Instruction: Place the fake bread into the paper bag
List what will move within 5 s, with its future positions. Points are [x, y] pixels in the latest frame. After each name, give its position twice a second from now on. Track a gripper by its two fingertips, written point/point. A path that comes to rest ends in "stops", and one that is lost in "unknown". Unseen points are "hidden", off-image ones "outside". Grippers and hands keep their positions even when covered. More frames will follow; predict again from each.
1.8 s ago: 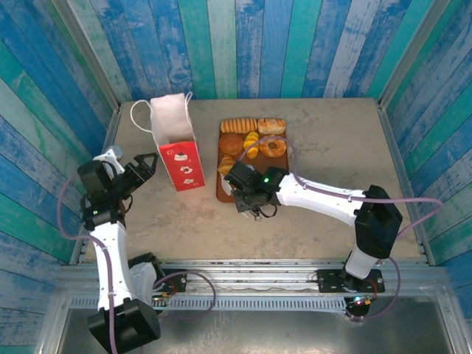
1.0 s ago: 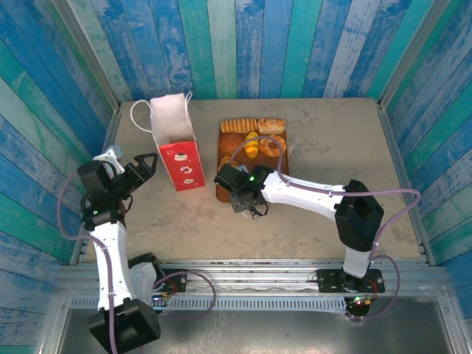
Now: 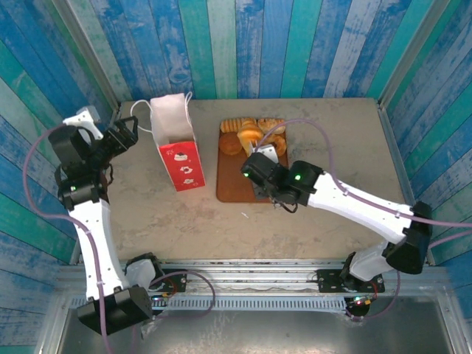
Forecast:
golden croissant: [250, 136] [217, 106] [185, 75] [158, 85] [156, 102] [162, 107] [167, 109] [167, 114] [170, 129] hidden hidden
robot's left gripper: [115, 130]/[135, 119] [125, 113]/[141, 104] [136, 112]/[142, 109] [131, 110]/[132, 110] [129, 111]/[129, 111] [129, 112]/[129, 112] [129, 112]/[129, 112] [129, 112]/[129, 111] [129, 112]/[129, 111] [128, 112]/[130, 111] [125, 113]/[135, 107]
robot's right gripper: [261, 180]/[267, 178] [258, 137]/[264, 135] [219, 129]/[224, 126] [186, 148]/[191, 145] [182, 155]/[187, 152] [190, 158]/[195, 155] [193, 158]/[198, 155] [191, 159]/[200, 154] [190, 159]/[200, 154] [189, 159]/[201, 152] [185, 154]/[197, 147]

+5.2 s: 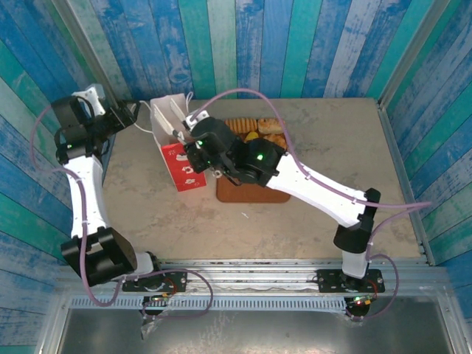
small yellow striped roll: [251, 145] hidden [251, 145] [251, 145] hidden hidden hidden hidden [225, 89] [187, 60] [164, 86]
robot's left gripper: [120, 113]/[138, 103] [95, 124]/[119, 111] [109, 161]/[128, 144] [112, 162]/[130, 145] [113, 161]/[131, 144] [113, 160]/[131, 144] [113, 159]/[131, 142] [102, 132]/[121, 116] [115, 113]/[131, 103] [129, 109]/[139, 102] [135, 103]/[137, 102]
robot's right gripper: [185, 148]/[197, 141] [238, 129]/[252, 124] [265, 166]/[277, 163] [259, 176]/[271, 174] [254, 172]/[266, 170] [254, 168]/[265, 166] [257, 167]/[263, 166] [258, 155]/[264, 154] [245, 138]/[251, 136] [213, 126]/[219, 123] [190, 141]/[196, 138]

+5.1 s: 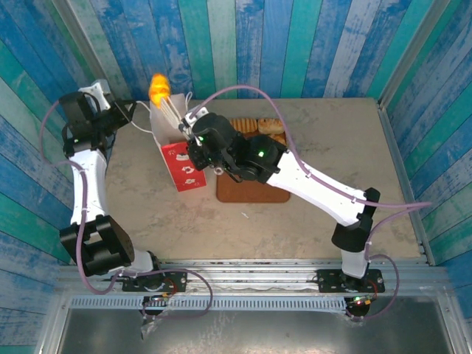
small yellow striped roll: [160, 91] [167, 106] [171, 111] [167, 117] hidden hidden hidden hidden hidden hidden hidden
robot's left gripper: [134, 102]/[135, 102] [132, 103]/[132, 103] [132, 103]/[132, 103] [132, 103]/[132, 103] [132, 103]/[132, 103] [124, 102]/[137, 94] [115, 116]/[136, 106] [120, 136]/[140, 124] [123, 142]/[142, 131] stops
robot's right gripper: [189, 143]/[194, 140] [193, 150]/[198, 147] [193, 151]/[198, 149] [189, 153]/[200, 148] [188, 152]/[200, 146] [189, 130]/[201, 124] [240, 126]/[253, 122] [252, 174]/[262, 170] [250, 175]/[260, 170] [247, 175]/[259, 169] [244, 170]/[258, 163]

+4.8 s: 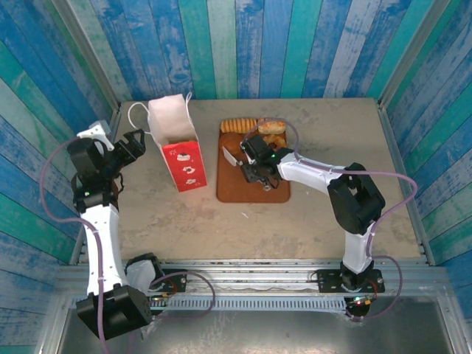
round brown bun: [231, 144] [231, 143] [233, 144] [235, 129] [210, 106] [169, 78] [153, 98] [161, 105] [168, 112] [166, 116] [173, 124]
robot's left gripper: [122, 143]/[142, 131] [121, 143]/[141, 132] [118, 140]/[139, 129] [107, 123]/[128, 109] [124, 116]/[137, 107] [128, 112]/[132, 110] [128, 113]/[129, 113] [126, 119]/[126, 118] stops
robot's right gripper: [246, 173]/[259, 166] [243, 168]/[256, 162] [247, 166]/[254, 162] [251, 162]/[258, 159] [249, 143]/[256, 140] [200, 133]/[208, 128] [177, 146]/[184, 142] [188, 146]/[195, 143] [188, 147]/[196, 142] [184, 149]/[197, 142] [183, 149]/[198, 141]

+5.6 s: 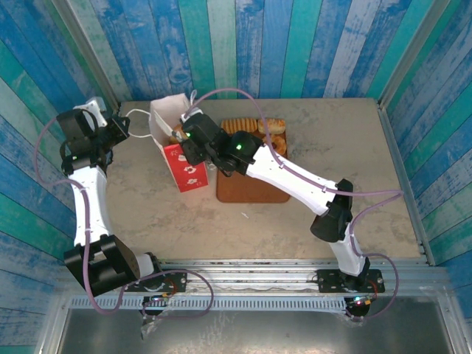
orange ring-shaped bread: [273, 146] hidden [273, 146] [273, 146] [273, 146] [273, 146] [271, 146] [265, 146] [264, 145] [267, 143] [255, 117]
robot's left gripper: [128, 119]/[128, 119] [123, 119]/[133, 112] [110, 111]/[131, 100] [109, 134]/[130, 122] [114, 146]/[133, 132] [113, 146]/[132, 132] [113, 146]/[132, 132] [113, 146]/[132, 132] [113, 146]/[132, 132] [105, 141]/[126, 126] [103, 118]/[123, 103]
robot's right gripper: [184, 146]/[201, 138] [185, 128]/[203, 120] [247, 122]/[265, 118] [293, 147]/[309, 148] [290, 155]/[303, 154] [284, 153]/[295, 152] [283, 156]/[293, 154] [280, 157]/[290, 155] [278, 159]/[288, 157] [282, 156]/[287, 155] [278, 142]/[283, 141]

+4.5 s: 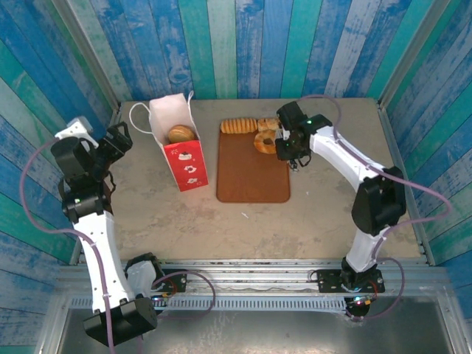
orange ring-shaped bread: [267, 142] [254, 115] [202, 81] [152, 94] [152, 107] [169, 117] [175, 138] [178, 136] stops
robot's left gripper: [104, 139]/[124, 124] [106, 118]/[125, 103] [123, 117]/[134, 109] [134, 117]/[136, 116] [130, 124]/[130, 123] [126, 123]/[126, 123] [126, 123]/[126, 123] [127, 123]/[129, 121] [116, 116]/[132, 105] [107, 127]/[128, 117] [116, 139]/[134, 127]
robot's right gripper: [283, 155]/[288, 154] [276, 141]/[281, 140] [235, 122]/[241, 121] [188, 132]/[193, 130] [183, 139]/[188, 137] [194, 145]/[199, 143] [193, 144]/[203, 140] [191, 143]/[202, 138] [208, 118]/[220, 113] [292, 128]/[304, 126] [300, 142]/[309, 143]

